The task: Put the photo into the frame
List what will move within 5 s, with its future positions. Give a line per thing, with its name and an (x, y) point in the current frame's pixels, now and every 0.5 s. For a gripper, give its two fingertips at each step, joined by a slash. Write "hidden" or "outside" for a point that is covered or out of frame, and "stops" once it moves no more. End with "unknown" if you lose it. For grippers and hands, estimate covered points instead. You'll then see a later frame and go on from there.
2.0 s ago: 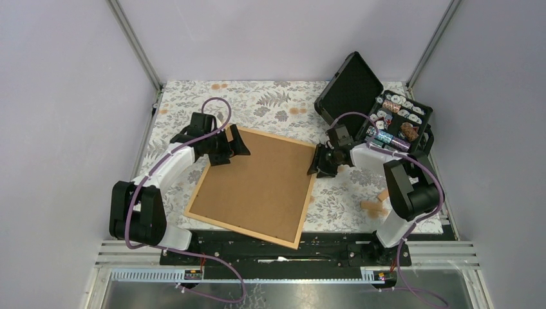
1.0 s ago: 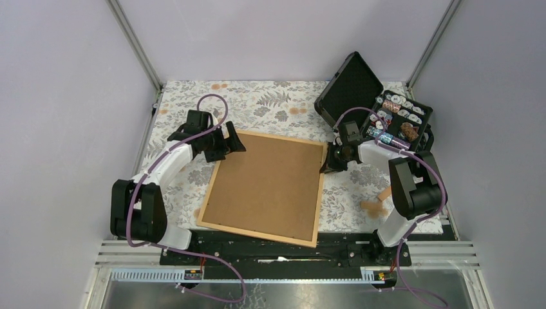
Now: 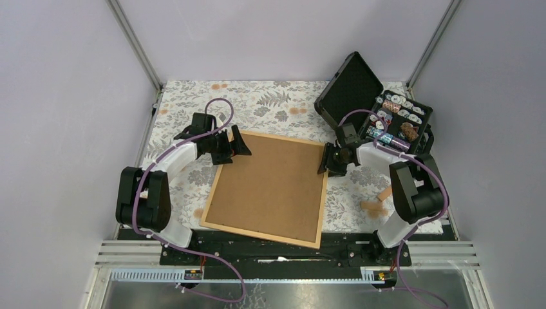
wooden picture frame with photo: (270, 185) (269, 185) (268, 185) (269, 185) (262, 178) (251, 169) (251, 170) (252, 170) (253, 169) (256, 168) (261, 166)
robot's left gripper: (233, 161)/(250, 153) (232, 161)/(250, 153) (236, 162)/(253, 155) (257, 168)/(273, 167) (280, 192)/(297, 207) (282, 203)/(298, 226) (263, 167)/(284, 178) (262, 175)/(281, 185) (263, 180)/(281, 190) (269, 184)/(285, 194) (283, 207)/(294, 233)
robot's right gripper: (319, 172)/(329, 175) (323, 173)/(324, 174) (323, 173)/(323, 173) (325, 173)/(325, 173) (322, 165)/(322, 165) (314, 158)/(319, 162) (294, 195)/(301, 197) (294, 203)/(302, 206) (295, 206)/(296, 206) (299, 205)/(299, 205) (308, 197)/(308, 197)

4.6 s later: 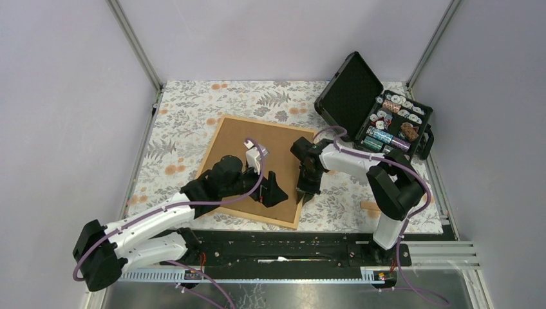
wooden picture frame with photo: (257, 167) (262, 165) (267, 163) (268, 163) (268, 160) (265, 138) (261, 116) (256, 117) (251, 126) (245, 133) (237, 133)
robot's left gripper: (272, 185)/(288, 196) (285, 209)/(296, 235) (286, 202)/(295, 220) (291, 197)/(295, 205) (293, 195)/(294, 197) (282, 175)/(285, 178) (256, 132)/(261, 134) (241, 122)/(244, 122) (210, 136)/(211, 134) (197, 147)/(198, 144) (190, 152)/(190, 149)
robot's right gripper: (301, 203)/(301, 203) (310, 196)/(310, 196) (313, 198)/(313, 198) (314, 198)/(314, 198) (312, 187)/(319, 190) (341, 150)/(365, 154) (348, 153)/(374, 156) (346, 156)/(372, 159) (342, 157)/(367, 160) (339, 160)/(365, 161) (338, 162)/(364, 163)

